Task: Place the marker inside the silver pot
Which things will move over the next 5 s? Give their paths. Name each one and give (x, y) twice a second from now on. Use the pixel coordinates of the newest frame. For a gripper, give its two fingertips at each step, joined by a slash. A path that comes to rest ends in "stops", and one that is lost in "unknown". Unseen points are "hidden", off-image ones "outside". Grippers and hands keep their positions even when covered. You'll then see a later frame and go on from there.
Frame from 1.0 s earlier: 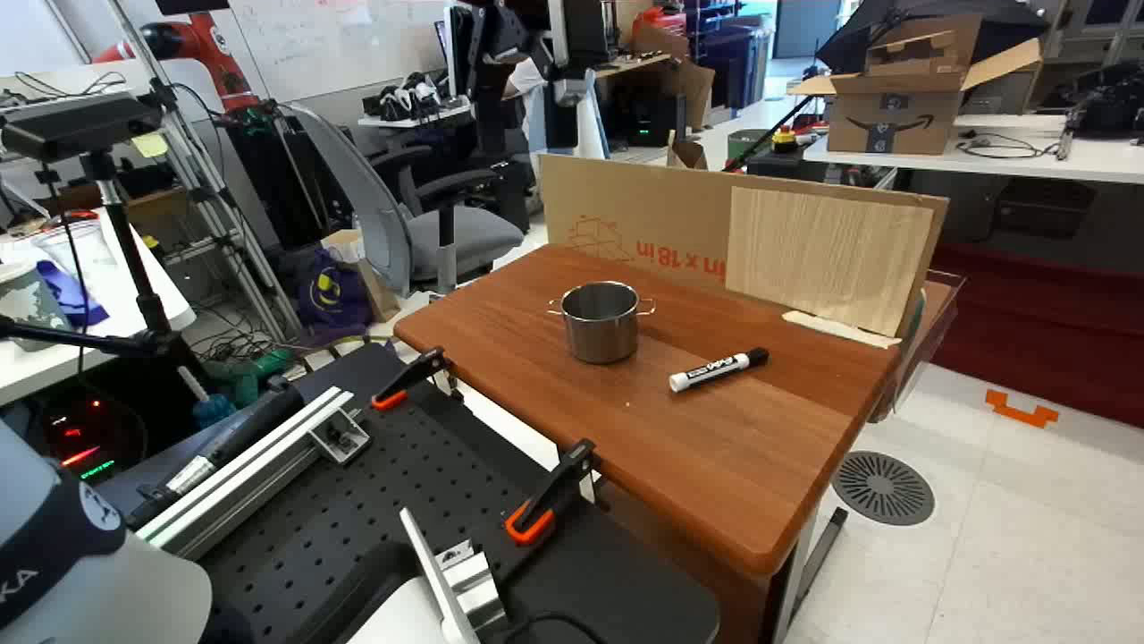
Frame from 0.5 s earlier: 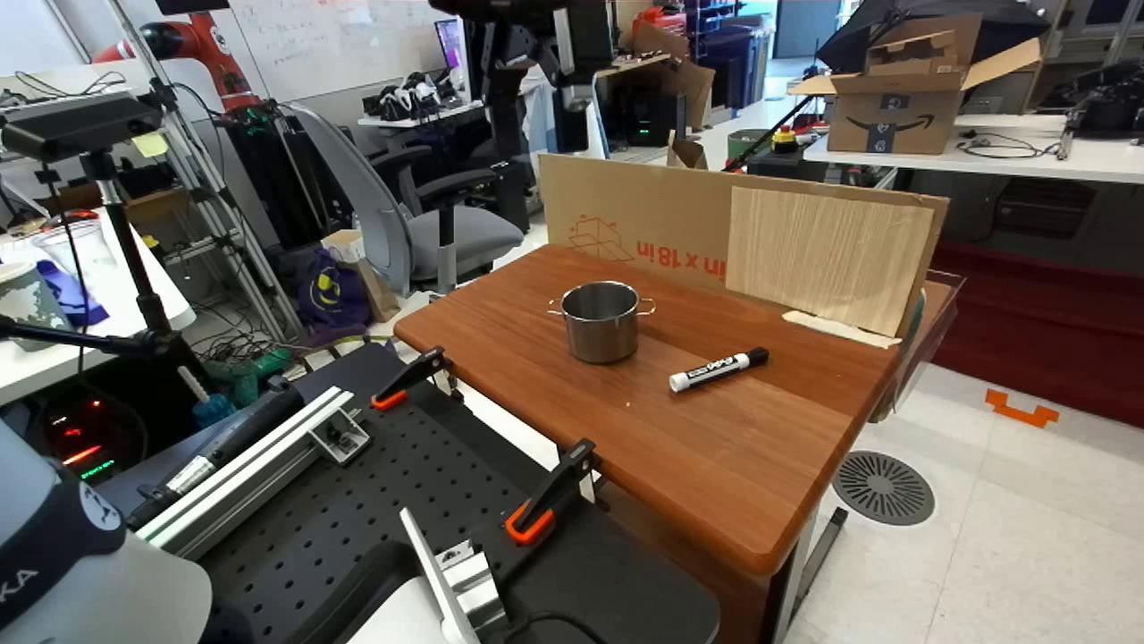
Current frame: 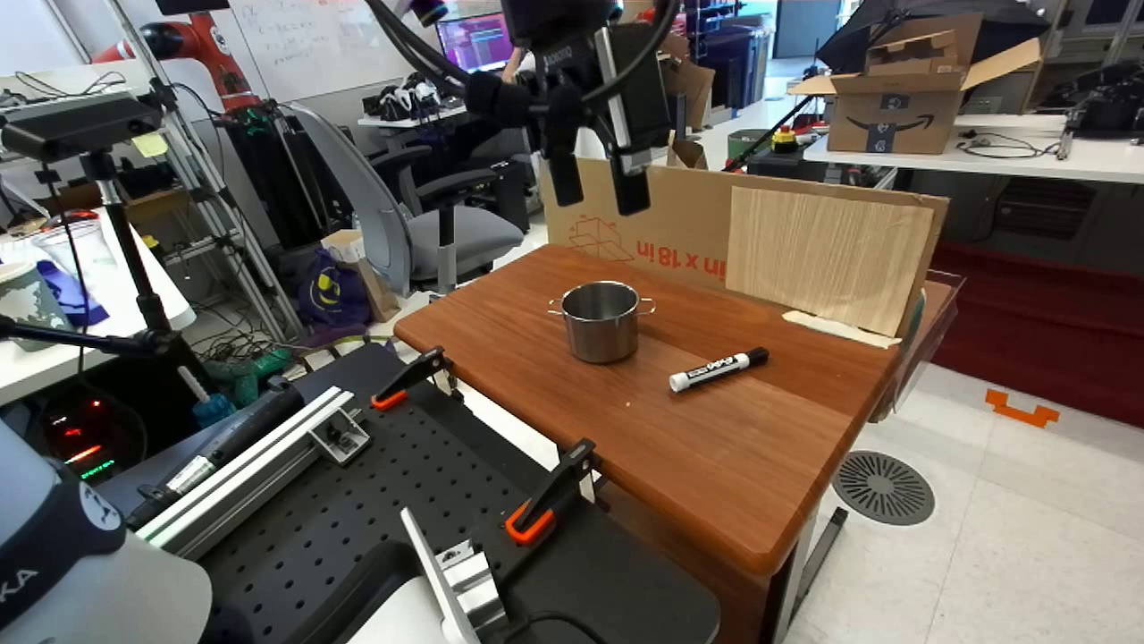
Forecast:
white marker with black cap: (719, 370) (719, 370) (719, 370) (719, 370) (719, 370) (719, 370) (719, 370) (721, 372) (721, 340) (719, 300) (715, 272)
gripper: (637, 211)/(576, 205) (730, 306)/(661, 273) (769, 365)/(706, 320) (788, 379)/(736, 331) (802, 382)/(751, 337) (789, 374)/(741, 333) (766, 376)/(736, 350) (756, 369)/(746, 361) (778, 370)/(768, 361) (757, 295)/(747, 288) (745, 254)/(737, 249)

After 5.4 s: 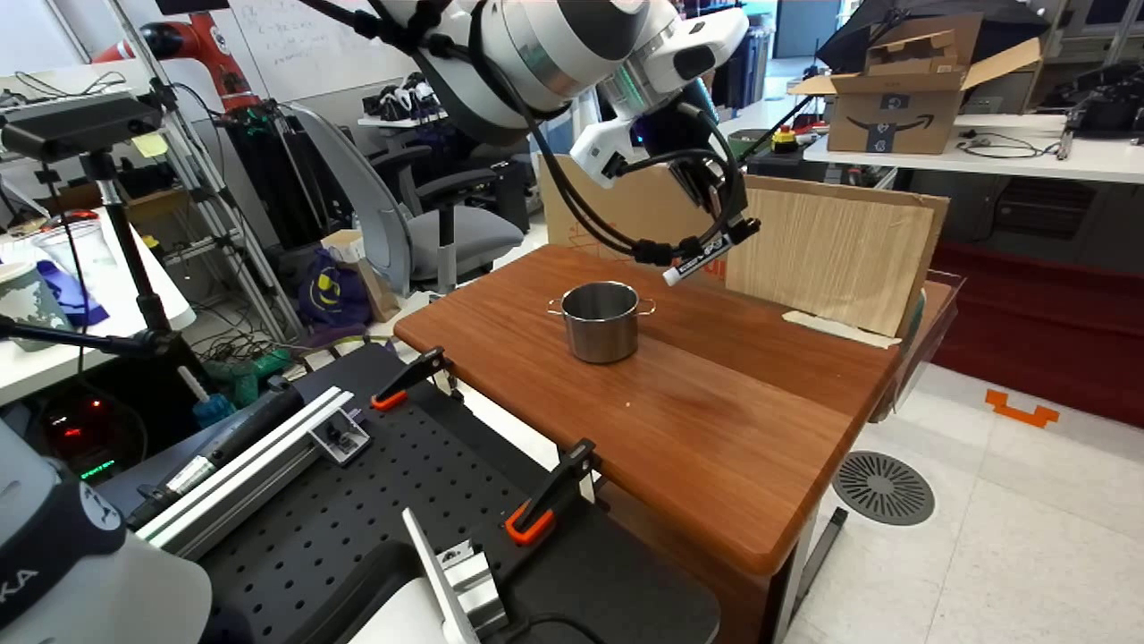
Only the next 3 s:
white marker with black cap: (711, 250) (679, 248) (652, 263) (635, 279) (617, 295) (613, 306) (613, 306)
gripper: (742, 237)/(735, 232) (709, 232)/(702, 228) (681, 247)/(675, 243) (660, 264)/(654, 260) (645, 278)/(638, 273) (651, 283)/(630, 268) (654, 280)/(629, 262)

